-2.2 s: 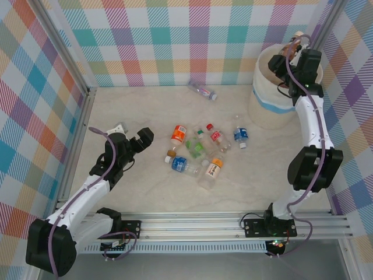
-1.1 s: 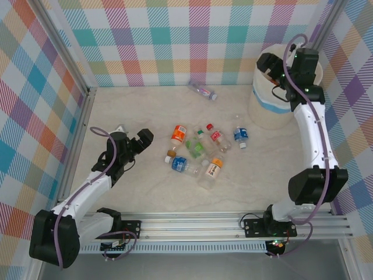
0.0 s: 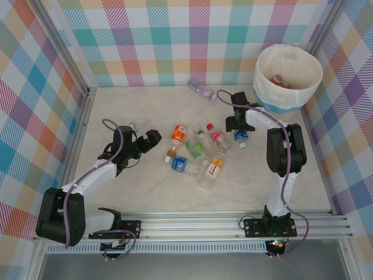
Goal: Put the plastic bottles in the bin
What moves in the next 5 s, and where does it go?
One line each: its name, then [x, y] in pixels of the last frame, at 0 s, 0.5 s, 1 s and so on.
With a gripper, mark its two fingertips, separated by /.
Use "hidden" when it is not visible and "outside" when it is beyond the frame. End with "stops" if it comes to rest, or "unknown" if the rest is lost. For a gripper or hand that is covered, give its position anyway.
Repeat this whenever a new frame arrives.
small blue-label water bottle: [240, 131] [240, 130] [238, 113] [243, 92] [267, 70] hidden hidden hidden hidden hidden hidden
robot's left gripper: [146, 146]/[159, 136] [146, 146]/[159, 136] [144, 148]/[157, 136] [145, 150]/[157, 138] [144, 149]/[157, 137] [144, 149]/[157, 137] [144, 150]/[157, 138] [146, 150]/[158, 138] [146, 150]/[158, 139] [146, 151]/[158, 139] [146, 154]/[158, 142]
robot's right gripper: [231, 128]/[246, 127] [233, 129]/[244, 128] [231, 109]/[242, 108] [236, 91]/[248, 88] [260, 65]/[274, 64] [287, 57]/[301, 59] [294, 54]/[315, 58] [276, 60]/[298, 63] [231, 60]/[252, 57] [211, 89]/[226, 85] [206, 93]/[219, 94]

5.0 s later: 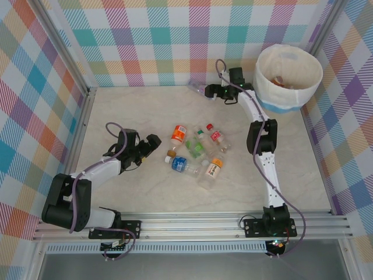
clear purple-label bottle: [202, 90] [201, 90] [200, 90] [200, 91] [201, 93] [211, 92] [240, 73] [272, 64] hidden hidden [284, 84]
robot's left gripper: [146, 154]/[158, 142] [145, 154]/[158, 142] [146, 154]/[158, 142] [146, 154]/[159, 141] [146, 153]/[159, 141] [148, 154]/[160, 141] [155, 142]/[170, 134] [158, 146]/[175, 141] [157, 147]/[174, 142] [158, 149]/[174, 145] [164, 150]/[178, 148]
robot's right gripper: [206, 93]/[219, 94] [201, 93]/[212, 96] [201, 96]/[211, 99] [203, 98]/[208, 101] [203, 101]/[209, 103] [211, 102]/[217, 103] [231, 85]/[240, 85] [281, 83]/[291, 86] [272, 78]/[287, 85] [259, 83]/[274, 88] [228, 110]/[241, 113]

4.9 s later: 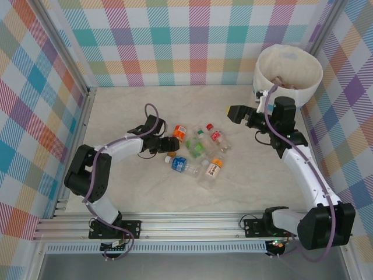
orange-label bottle with gold cap: [177, 139] [175, 137] [173, 134] [175, 126] [181, 120] [187, 119] [191, 119] [230, 104] [266, 81] [287, 70] [285, 74]
robot's left gripper: [163, 149]/[177, 147] [167, 150]/[177, 150] [168, 149]/[175, 149] [170, 142]/[177, 143] [180, 137]/[185, 138] [187, 138]/[191, 140] [186, 135]/[194, 139] [167, 133]/[183, 135] [162, 142]/[178, 140] stops
robot's right gripper: [228, 109]/[241, 111] [227, 107]/[239, 112] [221, 110]/[233, 115] [215, 110]/[227, 115] [193, 114]/[204, 116] [180, 113]/[186, 112] [183, 111]/[187, 110] [227, 91]/[234, 94] [271, 61]/[280, 66] [300, 50]/[310, 59] [297, 45]/[317, 50]

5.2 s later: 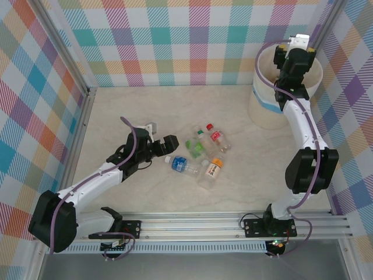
large blue-label bottle with white cap: [183, 166] [183, 166] [183, 166] [183, 166] [183, 165] [183, 164] [186, 154] [190, 144] [206, 127] [261, 73] hidden
robot's left gripper: [161, 145]/[177, 140] [159, 150]/[175, 143] [160, 158]/[175, 149] [165, 163]/[178, 151] [168, 164]/[175, 154] [171, 154]/[171, 153] [175, 134]/[176, 133] [177, 130]/[179, 129] [161, 129]/[173, 120] [146, 144]/[159, 132] [145, 146]/[157, 134]
robot's right gripper: [287, 47]/[309, 49] [280, 64]/[304, 69] [257, 71]/[277, 76] [241, 67]/[256, 68] [208, 116]/[221, 107] [196, 135]/[209, 125] [177, 150]/[189, 139] [179, 148]/[185, 143] [194, 133]/[202, 127] [250, 69]/[263, 66] [281, 49]/[295, 50]

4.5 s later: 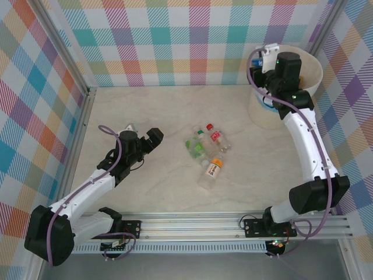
large blue-label bottle with white cap: [261, 73] hidden [294, 40] [296, 71] hidden [295, 72] stops
white-label bottle with orange cap: [212, 173] [212, 173] [212, 173] [212, 173] [212, 173] [212, 173] [212, 173] [215, 175] [227, 168] [233, 148] [262, 95]
robot's left gripper: [146, 144]/[159, 133] [145, 146]/[157, 134] [143, 148]/[155, 135] [141, 152]/[152, 139] [144, 155]/[156, 142] [144, 157]/[156, 144] [144, 157]/[157, 144] [144, 157]/[157, 144] [145, 158]/[157, 145] [152, 153]/[166, 142] [159, 152]/[175, 143]
robot's right gripper: [251, 68]/[264, 65] [282, 49]/[295, 50] [285, 35]/[301, 37] [273, 51]/[295, 48] [265, 69]/[288, 73] [235, 123]/[253, 131] [211, 164]/[230, 172] [208, 171]/[224, 179] [220, 171]/[231, 175] [227, 142]/[238, 144] [253, 93]/[263, 98]

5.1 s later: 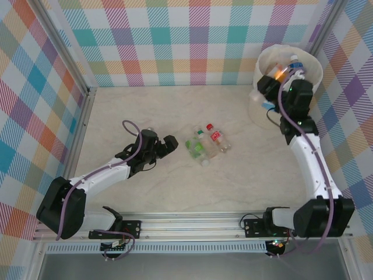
white-label bottle with orange cap: [269, 83] [287, 61] [285, 63] [281, 75] [281, 75] hidden [279, 78] stops
red-label cola bottle: [219, 138] [219, 138] [219, 138] [219, 138] [219, 138] [219, 138] [219, 138] [219, 138] [219, 138] [222, 135] [226, 131]
green-label bottle: [197, 151] [197, 151] [197, 151] [197, 151] [197, 151] [197, 151] [197, 151] [197, 151] [190, 153] [186, 155] [186, 155]
clear bottle with green neck band: [206, 142] [206, 142] [206, 142] [206, 142] [206, 142] [206, 142] [206, 142] [206, 142] [201, 144] [198, 146] [198, 146]
robot's right gripper: [262, 79]/[271, 85] [284, 52]/[290, 62] [279, 47]/[286, 64] [278, 51]/[286, 70] [270, 48]/[283, 64] [239, 62]/[259, 65] [208, 104]/[224, 96] [215, 134]/[227, 129] [212, 143]/[224, 138] [216, 143]/[227, 139] [220, 134]/[231, 130]

